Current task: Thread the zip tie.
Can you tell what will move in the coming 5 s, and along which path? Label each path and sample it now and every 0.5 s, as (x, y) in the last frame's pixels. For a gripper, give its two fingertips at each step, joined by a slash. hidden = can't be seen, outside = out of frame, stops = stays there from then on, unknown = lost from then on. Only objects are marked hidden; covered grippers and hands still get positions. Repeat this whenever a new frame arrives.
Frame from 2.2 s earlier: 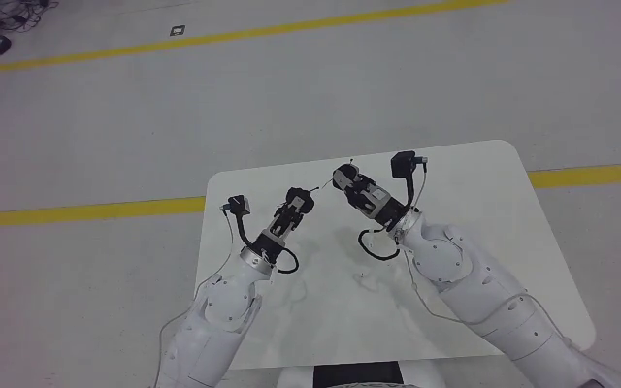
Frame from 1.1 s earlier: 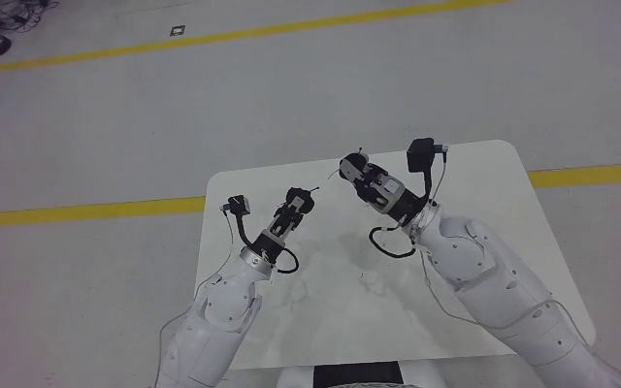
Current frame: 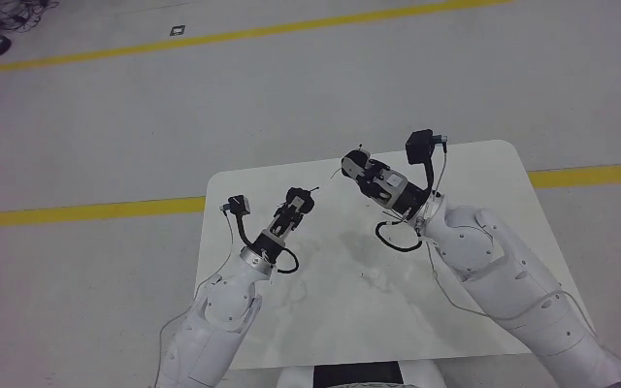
black zip tie: (348, 162) (341, 162) (337, 165) (334, 168) (332, 171) stops
right gripper: (344, 158)/(348, 161) (337, 160)/(341, 162) (334, 163)/(338, 165) (330, 166)/(335, 168) (328, 168)/(333, 170) stops

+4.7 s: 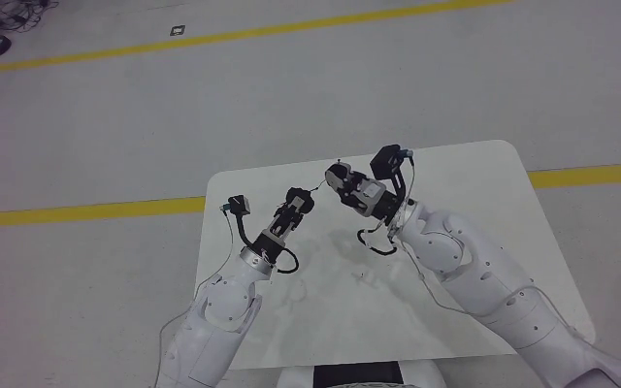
black zip tie: (298, 197) (298, 196) (298, 193) (298, 191) (298, 189) (298, 184) (295, 179) (291, 175) (292, 173) (291, 169) (297, 168)
black zip tie: (331, 175) (331, 175) (332, 172) (334, 170) (337, 169) (340, 166) (343, 164) stops
left gripper: (302, 194)/(300, 198) (303, 193)/(301, 197) (303, 190)/(301, 193) (303, 187)/(301, 191) (303, 184)/(301, 188) (302, 180)/(300, 184) (298, 176)/(297, 179) (294, 171)/(295, 175) (295, 169)/(296, 173) (294, 165)/(294, 169) (302, 163)/(300, 167)
right gripper: (327, 172)/(332, 174) (327, 171)/(332, 173) (328, 169)/(333, 171) (330, 167)/(335, 169) (333, 165)/(337, 167) (336, 163)/(340, 165) (339, 161)/(343, 163) stops

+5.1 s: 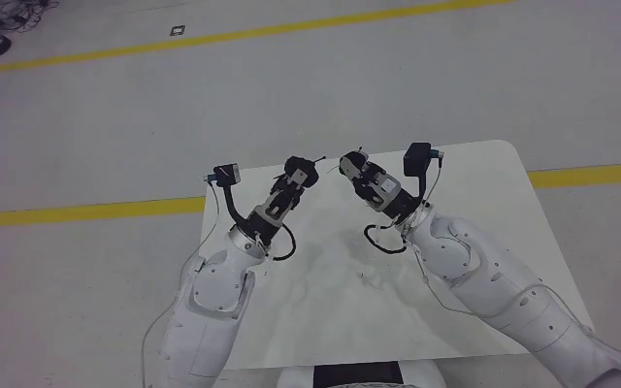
black zip tie: (346, 162) (348, 158) (349, 154) (351, 152) (354, 151) (357, 152) (358, 162) (356, 169) stops
right gripper: (343, 158)/(346, 161) (343, 155)/(347, 156) (343, 152)/(347, 151) (345, 150)/(348, 149) (347, 150)/(350, 148) (349, 153)/(351, 150) (348, 163)/(351, 160) (344, 169)/(346, 166) (349, 170)/(350, 166) stops

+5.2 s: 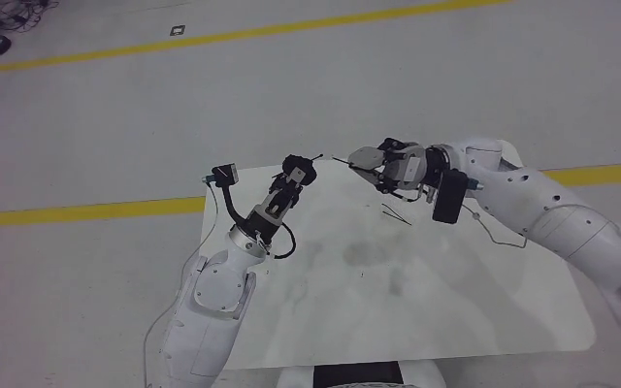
black zip tie: (357, 166) (350, 161) (347, 161) (344, 160) (342, 159) (341, 161) (341, 164) (341, 167) (343, 168) (347, 166) (349, 169)
right gripper: (349, 166)/(348, 160) (342, 161)/(342, 156) (338, 160)/(338, 156) (335, 160)/(335, 156) (334, 159)/(334, 155) (333, 161)/(333, 157) (333, 163)/(333, 159) (334, 166)/(334, 162) (335, 167)/(335, 163) (338, 166)/(338, 162) (342, 169)/(342, 165)

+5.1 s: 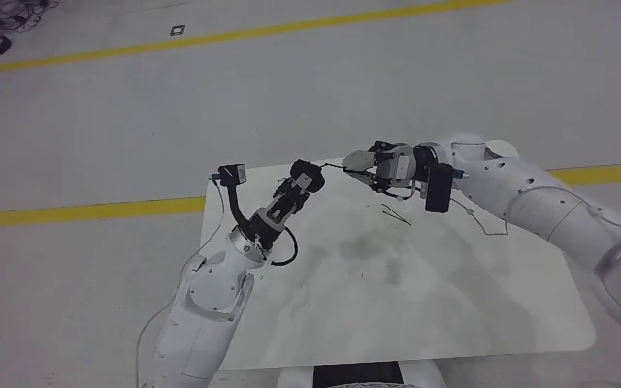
black zip tie: (304, 174) (306, 176) (309, 178) (310, 179) (310, 178) (314, 182) (314, 184) (314, 185) (313, 185) (306, 178) (306, 173)
black zip tie: (349, 170) (352, 169) (353, 172) (354, 173) (354, 174) (356, 177) (353, 179) (351, 181) (349, 179) (344, 165) (337, 153)
left gripper: (310, 169)/(309, 173) (313, 171)/(311, 175) (316, 174)/(315, 178) (317, 175)/(316, 179) (316, 174)/(315, 178) (317, 178)/(317, 182) (319, 179)/(319, 183) (319, 181)/(319, 184) (318, 180)/(318, 184) (311, 173)/(313, 177) (308, 169)/(312, 173)
right gripper: (343, 170)/(343, 166) (347, 170)/(347, 165) (348, 173)/(348, 168) (349, 174)/(348, 170) (349, 175)/(348, 171) (352, 178)/(352, 173) (349, 180)/(348, 175) (347, 182)/(346, 178) (347, 188)/(347, 171) (355, 208)/(358, 141) (353, 197)/(369, 129)

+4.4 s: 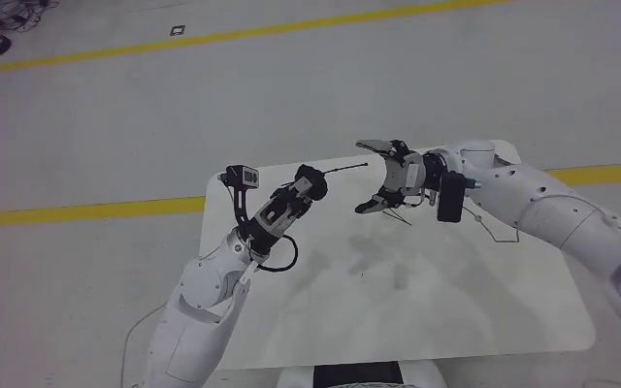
black zip tie: (306, 178) (306, 174) (305, 170) (304, 170) (304, 170) (304, 170) (304, 170) (303, 168) (303, 165) (302, 161) (301, 159)
black zip tie: (345, 168) (338, 155) (326, 142) (314, 135) (314, 135) (314, 135) (314, 135) (315, 138) (318, 145) (321, 153) (322, 161)
left gripper: (311, 174)/(313, 178) (308, 170)/(312, 174) (306, 167)/(311, 170) (306, 166)/(310, 168) (306, 166)/(310, 168) (306, 166)/(310, 168) (306, 166)/(310, 168) (305, 164)/(309, 166) (304, 161)/(308, 163) (303, 158)/(307, 159) (303, 155)/(307, 157)
right gripper: (355, 210)/(356, 144) (353, 199)/(367, 131) (348, 186)/(376, 120) (337, 176)/(376, 113) (330, 172)/(364, 118) (326, 166)/(349, 130) (323, 161)/(334, 141) (322, 159)/(325, 151) (323, 163)/(326, 157) (324, 167)/(327, 163) (325, 171)/(327, 168)

